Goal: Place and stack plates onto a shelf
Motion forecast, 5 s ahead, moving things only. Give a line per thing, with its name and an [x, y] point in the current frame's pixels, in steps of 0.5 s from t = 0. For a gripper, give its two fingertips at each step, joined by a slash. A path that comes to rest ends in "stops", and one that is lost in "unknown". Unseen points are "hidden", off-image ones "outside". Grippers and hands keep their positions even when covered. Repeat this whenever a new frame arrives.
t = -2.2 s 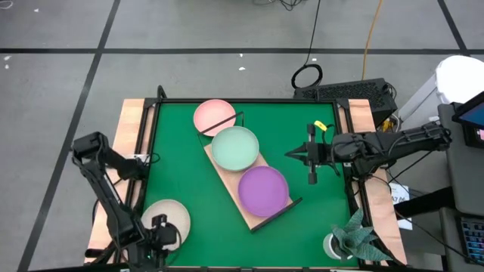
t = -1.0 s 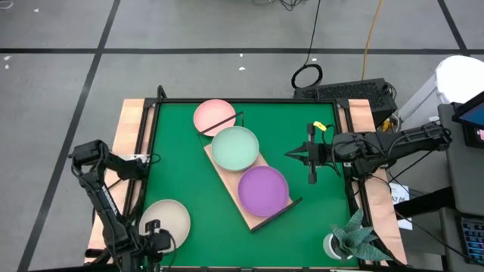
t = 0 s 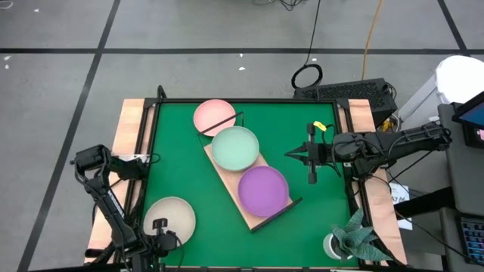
beige plate: [169, 221] [175, 206] [189, 193] [204, 179] [219, 165] [231, 151] [234, 145] [233, 142] [234, 141] [235, 143] [234, 145]
robot's left gripper: [172, 248]/[172, 249] [173, 232]/[173, 232] [184, 221]/[184, 221] [194, 214]/[194, 214] [208, 190]/[208, 190] [224, 173]/[224, 174] [227, 167]/[226, 168] [226, 162]/[226, 163] [229, 163]/[229, 164] [229, 161]/[229, 165] [228, 158]/[227, 166]

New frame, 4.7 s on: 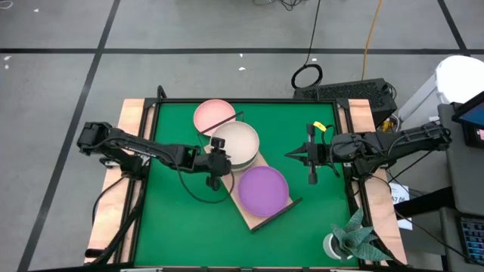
pink plate: [215, 118] [215, 118] [215, 118] [215, 118] [215, 118] [215, 118] [215, 118] [215, 118] [215, 118] [209, 111] [202, 103]
robot's left gripper: [231, 158]/[230, 165] [222, 152]/[223, 161] [205, 136]/[207, 144] [196, 124]/[200, 132] [186, 119]/[188, 126] [193, 132]/[193, 139] [196, 126]/[195, 133] [197, 125]/[196, 132] [199, 126]/[197, 132] [199, 128]/[199, 129] [197, 123]/[197, 123]

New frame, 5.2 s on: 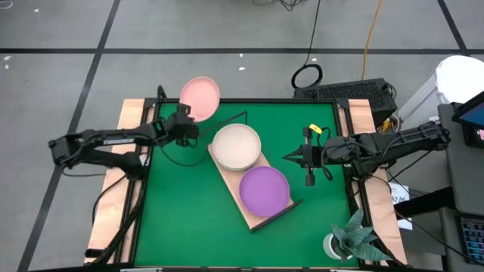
pink plate: [200, 99] [197, 99] [218, 127] [230, 143] [234, 152] [238, 161] [240, 159] [242, 158] [247, 161] [256, 171] [261, 176]
robot's left gripper: [195, 119]/[194, 120] [192, 120]/[192, 121] [205, 144]/[205, 145] [218, 164]/[217, 165] [219, 170]/[218, 170] [217, 172]/[217, 173] [218, 174]/[217, 174] [221, 173]/[220, 174] [233, 169]/[229, 177] [238, 173]/[235, 184] [238, 173]/[235, 184]
robot's right gripper: [282, 157]/[282, 157] [273, 157]/[273, 157] [251, 165]/[251, 165] [247, 181]/[247, 177] [255, 184]/[254, 177] [252, 181]/[251, 176] [252, 183]/[251, 180] [253, 183]/[252, 183] [253, 180]/[253, 180] [272, 189]/[272, 189] [283, 185]/[283, 185]

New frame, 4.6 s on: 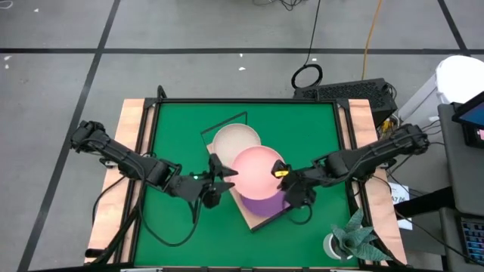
pink plate: [258, 173] [261, 177] [265, 181] [266, 184] [265, 188] stops
robot's left gripper: [238, 173]/[235, 184] [238, 173]/[235, 184] [238, 173]/[235, 184] [238, 173]/[235, 184] [238, 173]/[235, 184] [238, 172]/[236, 183] [227, 159]/[227, 164] [205, 144]/[206, 148] [206, 148]/[206, 152] [205, 154]/[205, 157] [204, 154]/[204, 158]
robot's right gripper: [275, 188]/[275, 188] [285, 188]/[285, 188] [286, 193]/[286, 193] [285, 195]/[283, 192] [288, 198]/[284, 193] [294, 189]/[290, 181] [289, 154]/[289, 153] [288, 156]/[288, 156] [286, 158]/[286, 158] [290, 162]/[290, 162] [290, 163]/[290, 163]

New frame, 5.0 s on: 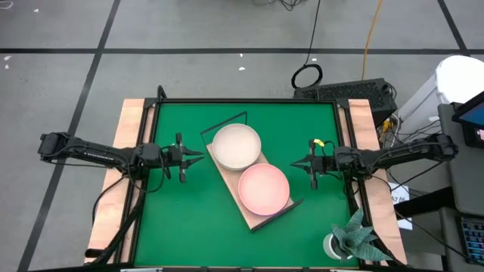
robot's left gripper: [204, 154]/[204, 158] [202, 155]/[202, 158] [199, 153]/[199, 156] [193, 152]/[194, 155] [189, 151]/[190, 154] stops
robot's right gripper: [290, 163]/[290, 163] [292, 165]/[292, 165] [293, 163]/[293, 163] [298, 162]/[298, 162] [300, 162]/[300, 162] stops

